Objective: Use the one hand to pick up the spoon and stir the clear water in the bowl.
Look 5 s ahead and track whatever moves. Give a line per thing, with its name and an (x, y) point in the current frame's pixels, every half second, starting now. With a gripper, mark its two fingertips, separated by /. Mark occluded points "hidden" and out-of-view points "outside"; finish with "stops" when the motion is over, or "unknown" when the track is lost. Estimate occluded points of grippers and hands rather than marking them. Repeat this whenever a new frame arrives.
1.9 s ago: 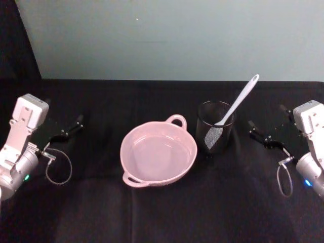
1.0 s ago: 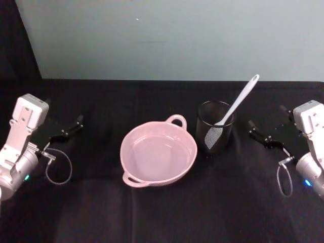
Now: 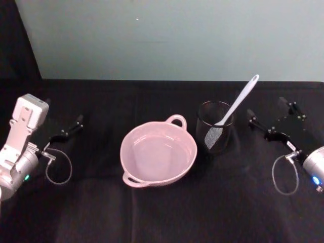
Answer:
light grey silicone spoon: (230, 113) (230, 113) (230, 113) (230, 113) (230, 113) (230, 113) (229, 112) (229, 103) (233, 83) (228, 71) (208, 79)
robot's right gripper: (248, 113)/(278, 101) (243, 99)/(268, 99) (236, 94)/(258, 100) (231, 88)/(252, 94) (231, 88)/(251, 94) (235, 89)/(247, 92) (241, 91)/(243, 92) (241, 81)/(244, 82) (239, 56)/(243, 55) (239, 41)/(242, 39) (230, 29)/(233, 27)

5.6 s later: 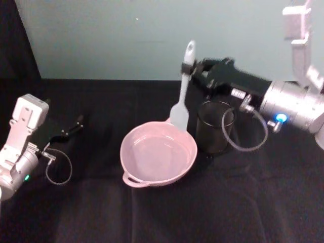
light grey silicone spoon: (183, 89) (170, 104) (163, 109) (156, 115) (161, 123) (152, 137) (146, 126) (158, 116) (158, 127) (141, 134) (147, 115)
robot's right gripper: (183, 68)/(186, 65) (165, 93)/(168, 90) (153, 98)/(155, 95) (150, 101)/(153, 98) (159, 109)/(161, 106) (149, 125)/(151, 121) (140, 109)/(143, 106) (153, 97)/(156, 94) (154, 116)/(157, 112) (138, 118)/(141, 115) (142, 98)/(145, 96)

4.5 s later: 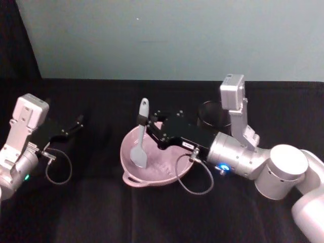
light grey silicone spoon: (141, 135) (146, 115) (167, 115) (159, 132) (151, 131) (157, 116) (154, 123) (150, 133) (144, 131) (151, 117) (164, 119)
robot's right gripper: (138, 118)/(141, 115) (141, 99)/(144, 96) (161, 99)/(164, 96) (154, 120)/(156, 116) (138, 115)/(141, 112) (150, 95)/(154, 93) (164, 102)/(167, 99) (152, 122)/(154, 119) (137, 114)/(140, 111) (146, 96)/(149, 94) (159, 103)/(162, 100)

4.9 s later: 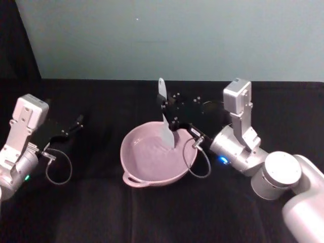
light grey silicone spoon: (166, 115) (157, 134) (143, 138) (143, 123) (161, 114) (166, 122) (171, 129) (175, 133) (179, 124) (190, 100) (217, 80)
robot's right gripper: (159, 98)/(162, 95) (152, 122)/(155, 118) (136, 122)/(139, 118) (137, 105)/(140, 102) (155, 97)/(159, 95) (159, 109)/(162, 106) (164, 115)/(167, 112) (171, 115)/(174, 112) (175, 109)/(178, 106) (187, 76)/(191, 74) (229, 52)/(233, 52)

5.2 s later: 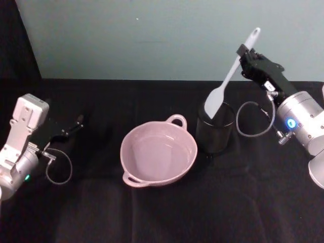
light grey silicone spoon: (230, 75) (237, 79) (234, 89) (234, 101) (233, 108) (231, 111) stops
robot's right gripper: (241, 49)/(245, 50) (249, 55)/(253, 56) (247, 66)/(250, 68) (247, 79)/(250, 81) (245, 88)/(248, 90) (245, 90)/(248, 92) (240, 87)/(250, 92) (233, 86)/(254, 94) (237, 95)/(261, 101) (260, 106)/(290, 107) (275, 117)/(307, 115)

